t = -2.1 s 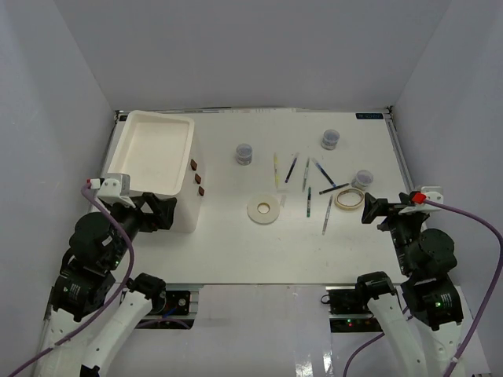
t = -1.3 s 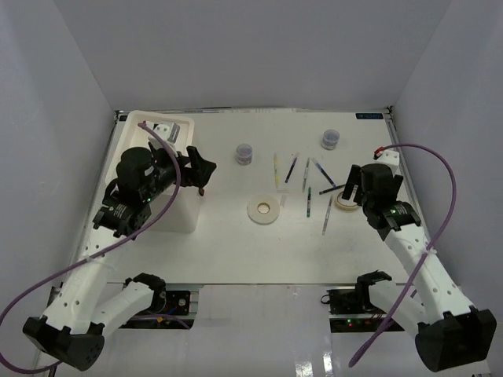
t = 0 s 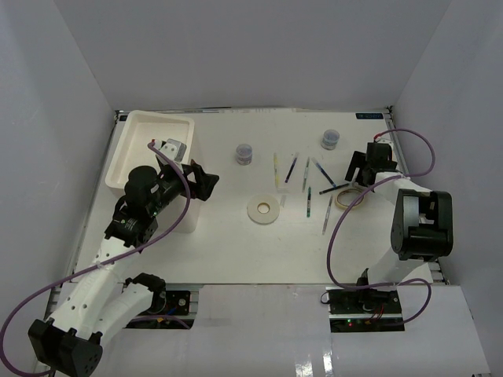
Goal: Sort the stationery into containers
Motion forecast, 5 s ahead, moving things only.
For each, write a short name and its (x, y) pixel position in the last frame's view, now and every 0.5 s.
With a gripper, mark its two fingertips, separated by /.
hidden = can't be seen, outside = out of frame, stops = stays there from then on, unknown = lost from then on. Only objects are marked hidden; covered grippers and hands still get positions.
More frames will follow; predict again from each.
clear jar of pastel paper clips: hidden hidden hidden (261, 185) (248, 193) (246, 189) (245, 188) (244, 188) (244, 184) (230, 165) (185, 128)
robot's left gripper: (195, 167)/(218, 175) (195, 167)/(218, 176) (199, 167)/(221, 177) (209, 169)/(229, 175) (219, 179)/(234, 181) (226, 184)/(240, 181) (234, 186)/(247, 183) (238, 186)/(248, 183) (238, 184)/(247, 181) (226, 168)/(237, 164) (170, 131)/(179, 120)
robot's right gripper: (353, 177)/(377, 184) (355, 177)/(371, 180) (299, 170)/(315, 161) (252, 196)/(258, 176) (246, 203)/(250, 182) (244, 198)/(247, 177) (244, 198)/(247, 176) (243, 199)/(246, 177) (243, 200)/(248, 169) (266, 201)/(278, 171) (279, 212)/(295, 186)

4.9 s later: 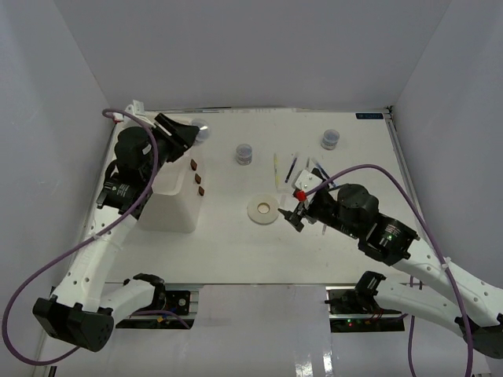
clear jar of pastel paper clips: (197, 131) (155, 121) (153, 126) (154, 126) (154, 126) hidden (154, 126) stops
clear jar of pastel paper clips: (244, 154) (244, 154) (244, 154) (244, 154) (244, 154) (244, 154) (244, 154) (244, 154) (244, 154) (245, 152) (242, 139)
robot's left gripper: (185, 136)/(196, 127) (148, 129)/(154, 115) (146, 135)/(149, 120) (145, 136)/(149, 112) (139, 134)/(150, 110) (205, 98)/(232, 94) (238, 139)/(262, 140) (230, 149)/(252, 148) (235, 154)/(256, 153) (238, 152)/(253, 152) (236, 127)/(254, 127)
robot's right gripper: (278, 208)/(294, 182) (283, 218)/(299, 192) (284, 219)/(300, 193) (284, 219)/(300, 193) (285, 220)/(301, 194) (286, 216)/(304, 192) (288, 214)/(306, 190) (287, 214)/(305, 190) (285, 215)/(303, 191) (285, 216)/(303, 192) (288, 213)/(307, 190)

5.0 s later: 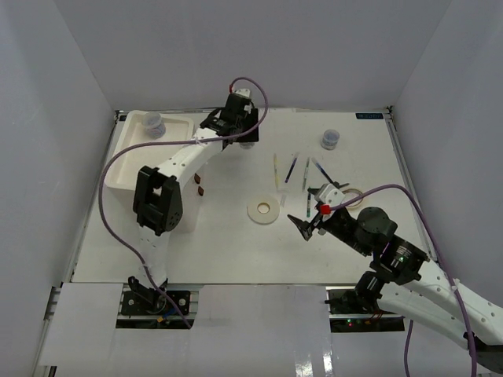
clear jar of pastel paper clips: (247, 139) (198, 138) (160, 140) (146, 141) (146, 141) (146, 141) hidden (146, 141) stops
robot's left gripper: (238, 135)/(255, 136) (188, 109)/(210, 107) (147, 140)/(167, 135) (134, 140)/(155, 133) (132, 134)/(160, 125) (145, 114)/(172, 107) (212, 132)/(235, 135) (220, 157)/(240, 162) (217, 152)/(238, 157) stops
robot's right gripper: (287, 214)/(306, 190) (290, 211)/(310, 188) (290, 211)/(310, 188) (289, 211)/(309, 188) (288, 212)/(308, 189) (293, 204)/(315, 185) (325, 165)/(352, 159) (326, 157)/(348, 151) (325, 143)/(344, 135) (321, 140)/(338, 129) (323, 139)/(336, 132)

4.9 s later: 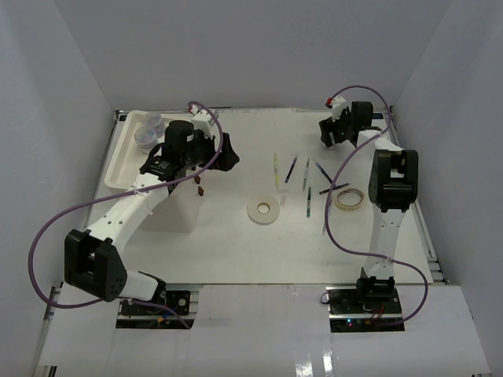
clear jar of bluish paper clips: (330, 139) (331, 144) (283, 153) (248, 172) (244, 177) (245, 175) (245, 173) (233, 162) (190, 143) (159, 147) (152, 157)
robot's left gripper: (217, 153)/(238, 158) (217, 153)/(238, 158) (220, 148)/(241, 150) (223, 156)/(241, 155) (228, 173)/(244, 170) (234, 174)/(248, 170) (237, 172)/(248, 169) (228, 163)/(240, 159) (167, 143)/(178, 133) (148, 153)/(160, 141) (141, 160)/(153, 147)
robot's right gripper: (322, 139)/(337, 130) (324, 143)/(336, 135) (277, 146)/(288, 130) (238, 184)/(243, 162) (238, 184)/(244, 162) (238, 184)/(244, 162) (239, 182)/(245, 160) (254, 188)/(266, 159) (278, 202)/(295, 176) (284, 206)/(302, 180) (285, 205)/(304, 180)

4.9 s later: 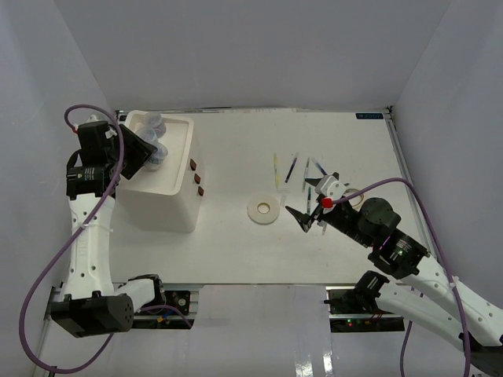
robot's left gripper: (142, 161)/(154, 148) (134, 167)/(151, 147) (119, 147)/(142, 128) (166, 129)/(193, 125) (219, 146)/(246, 156) (195, 158)/(213, 167) (200, 149)/(222, 154) (165, 113)/(189, 110) (111, 116)/(134, 107) (111, 132)/(139, 125) (113, 135)/(141, 128)
robot's right gripper: (285, 205)/(304, 180) (284, 206)/(303, 181) (284, 206)/(302, 181) (279, 211)/(295, 187) (281, 214)/(298, 191) (282, 216)/(299, 193) (274, 221)/(288, 197) (229, 192)/(236, 162) (201, 177)/(203, 152) (190, 171)/(192, 152) (190, 170)/(192, 157)

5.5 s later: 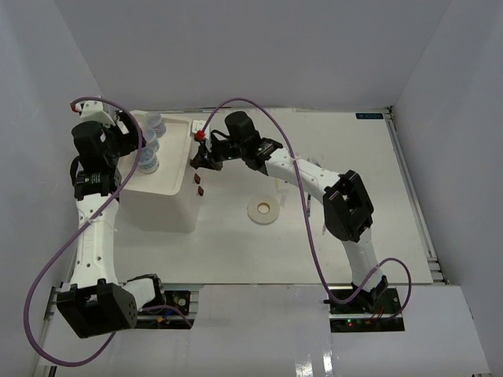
white drawer with brown handle: (167, 164) (185, 165) (196, 165) (202, 166) stops
wide white tape roll: (263, 209) (263, 209) (263, 209) (263, 209) (263, 209) (263, 209) (264, 209) (264, 205) (258, 191) (230, 143) (211, 145)
robot's right gripper: (191, 164)/(191, 164) (211, 165)/(211, 165) (226, 166)/(227, 163) (236, 173)/(241, 159) (255, 184)/(270, 173) (264, 201)/(282, 195) (267, 208)/(284, 206) (271, 209)/(278, 208) (266, 193)/(272, 192) (236, 134)/(243, 131) (206, 149)/(211, 144)

